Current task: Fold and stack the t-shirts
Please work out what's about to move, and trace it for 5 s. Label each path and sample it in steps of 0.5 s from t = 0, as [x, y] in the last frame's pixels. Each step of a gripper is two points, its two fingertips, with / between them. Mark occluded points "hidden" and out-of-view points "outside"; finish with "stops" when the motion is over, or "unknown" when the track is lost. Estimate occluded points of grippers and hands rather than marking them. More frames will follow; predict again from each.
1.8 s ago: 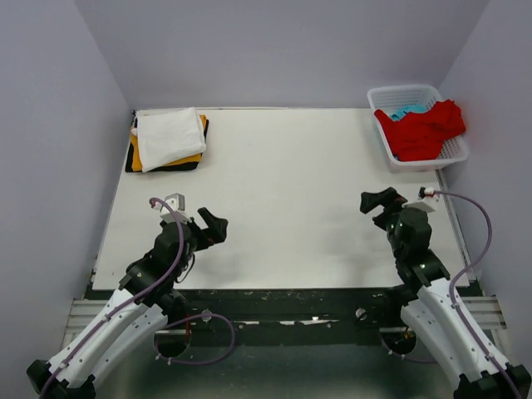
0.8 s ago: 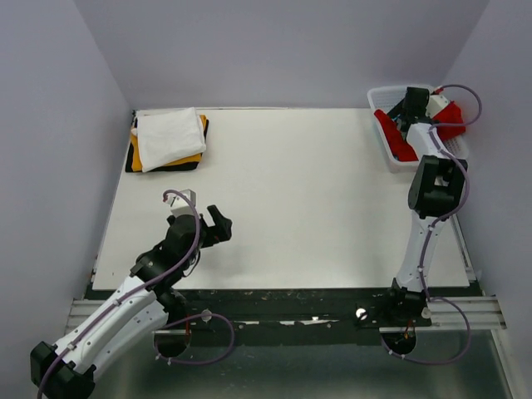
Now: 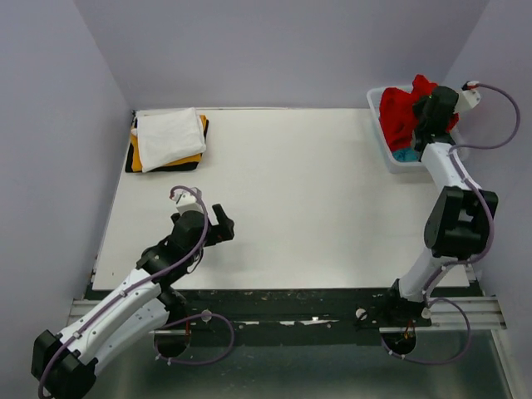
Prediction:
red t-shirt: [412, 113] [406, 88] [366, 121] [336, 163] [306, 204] [306, 204] [306, 204] [304, 201] [297, 187] [286, 172] [275, 137]
robot's left gripper: [204, 227]/[232, 221] [206, 224]/[232, 219] [201, 228]/[225, 221] [210, 238]/[234, 231] [235, 231]/[260, 227] [260, 220]/[273, 218] [268, 224]/[268, 224] [266, 224]/[267, 224] [222, 172]/[223, 171] [161, 149]/[162, 149] [157, 56]/[158, 55]
robot's right gripper: [423, 98]/[424, 100] [407, 40]/[409, 41] [287, 117]/[289, 116] [321, 186]/[343, 191] [356, 173]/[382, 186] [342, 203]/[366, 213] [330, 208]/[347, 222] [336, 209]/[336, 209] [379, 153]/[380, 154] [410, 112]/[410, 112] [371, 42]/[371, 42]

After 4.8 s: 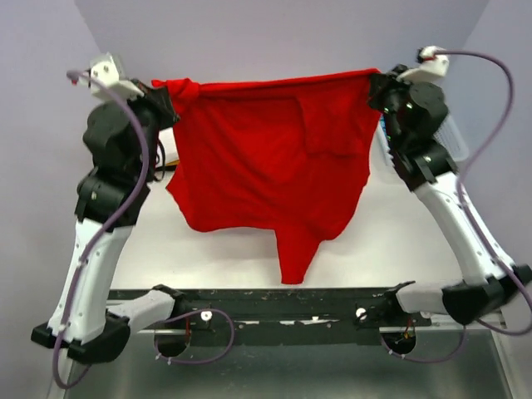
red t-shirt: [273, 160] [277, 103] [289, 156] [294, 188] stops
robot's left gripper: [161, 88]/[162, 87] [160, 63]/[161, 63] [196, 231]/[216, 215] [218, 225]/[242, 216] [243, 226]/[269, 222] [194, 223]/[218, 208] [203, 244]/[227, 230] [213, 264]/[224, 257] [224, 259]/[224, 259] [216, 238]/[217, 238] [213, 234]/[213, 234]
robot's right gripper: [376, 73]/[377, 73] [386, 43]/[386, 43] [354, 203]/[367, 206] [340, 199]/[366, 207] [322, 215]/[344, 225] [335, 208]/[357, 223] [340, 202]/[362, 216] [351, 212]/[374, 226] [355, 218]/[379, 233] [354, 229]/[376, 248] [357, 244]/[380, 262]

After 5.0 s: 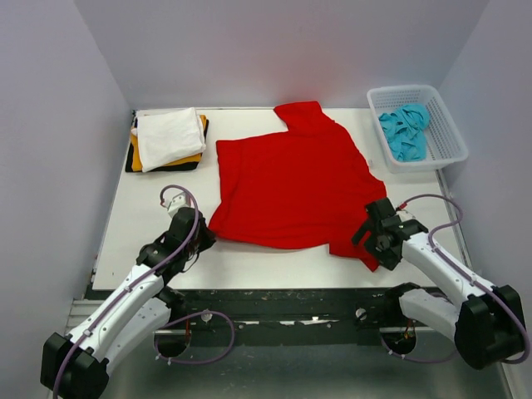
red t-shirt: [298, 188] [293, 184] [293, 180] [293, 180] [293, 180] [293, 180] [292, 178] [306, 161] [324, 201] [312, 216] [289, 237]
robot's left gripper: [213, 234]/[213, 233] [211, 231]/[211, 231] [209, 232]/[210, 231] [209, 231]/[209, 231] [209, 232]/[209, 232] [209, 232]/[209, 232] [209, 229]/[209, 229] [181, 179]/[181, 179] [115, 194]/[116, 195] [162, 123]/[162, 123] [200, 156]/[200, 156]
robot's right gripper: [357, 244]/[380, 262] [351, 223]/[352, 224] [330, 181]/[349, 192] [329, 191]/[350, 198] [321, 199]/[335, 206] [324, 196]/[330, 200] [331, 188]/[332, 188] [397, 110]/[397, 110] outside [449, 39]/[450, 39] [344, 129]/[344, 129]

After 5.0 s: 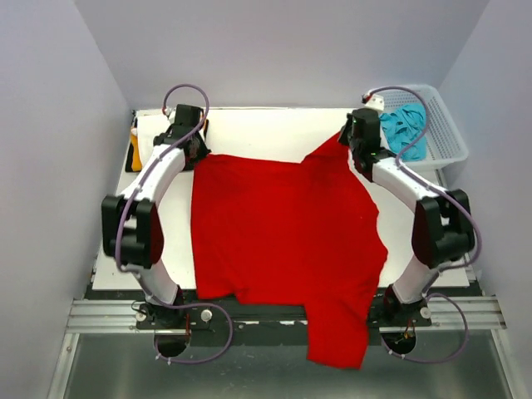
red t-shirt: [289, 237] [286, 232] [286, 237] [288, 248] [288, 251] [288, 251] [289, 247] [299, 235] [302, 229] stops
robot's left gripper: [199, 156]/[200, 156] [204, 154]/[205, 154] [203, 171]/[203, 171] [199, 197]/[199, 196] [191, 203]/[192, 203] [188, 204]/[210, 188] [212, 209]/[233, 195] [221, 195]/[240, 180] [217, 175]/[240, 162] [199, 240]/[225, 226] [198, 266]/[214, 252]
robot's right gripper: [345, 128]/[345, 129] [332, 134]/[333, 134] [347, 151]/[347, 151] [354, 200]/[354, 201] [346, 241]/[354, 245] [329, 205]/[351, 216] [322, 183]/[345, 193] [333, 167]/[355, 180] [335, 162]/[359, 172] [347, 173]/[370, 185] [345, 181]/[367, 193]

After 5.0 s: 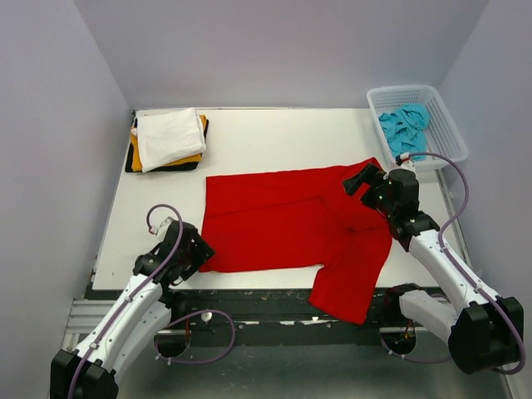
red t-shirt: [301, 228] [301, 228] [304, 227] [304, 227] [304, 225] [302, 219] [299, 211] [297, 204] [295, 202] [293, 201] [284, 196]
robot's left gripper: [199, 266]/[214, 252] [212, 262]/[212, 262] [214, 253]/[214, 253] [214, 254]/[214, 254] [214, 254]/[214, 253] [215, 250]/[215, 249] [215, 237]/[215, 237] [207, 229]/[207, 229] [194, 230]/[214, 213] [208, 213]/[231, 198] [235, 213]/[256, 201]
robot's right gripper: [345, 181]/[367, 193] [346, 184]/[368, 197] [308, 241]/[332, 240] [325, 311]/[344, 304] [336, 315]/[347, 311] [335, 280]/[335, 280] [339, 217]/[339, 217] [341, 182]/[341, 182] [317, 168]/[340, 165] [324, 172]/[352, 181] [319, 196]/[342, 210]

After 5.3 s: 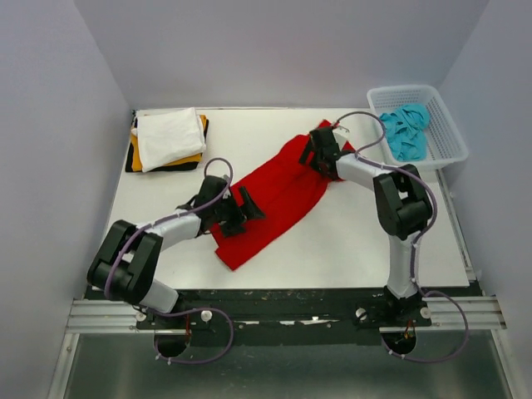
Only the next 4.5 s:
red t-shirt: [278, 193] [277, 188] [277, 188] [277, 188] [277, 188] [277, 188] [278, 197] [276, 178] [276, 172] [277, 168]
robot's left gripper: [246, 232]/[265, 219] [293, 250]/[312, 238] [268, 243]/[291, 236] [228, 261]/[248, 253] [244, 262]/[244, 262] [244, 262]/[244, 262] [246, 273]/[247, 273] [248, 219]/[248, 219] [247, 173]/[247, 173] [232, 172]/[254, 162]
robot's right gripper: [303, 162]/[326, 172] [271, 137]/[293, 136] [288, 119]/[313, 122] [316, 204]/[339, 213] [316, 232]/[338, 240] [313, 261]/[321, 263] [318, 275]/[319, 275] [306, 213]/[306, 213] [308, 169]/[308, 169] [296, 158]/[315, 167]

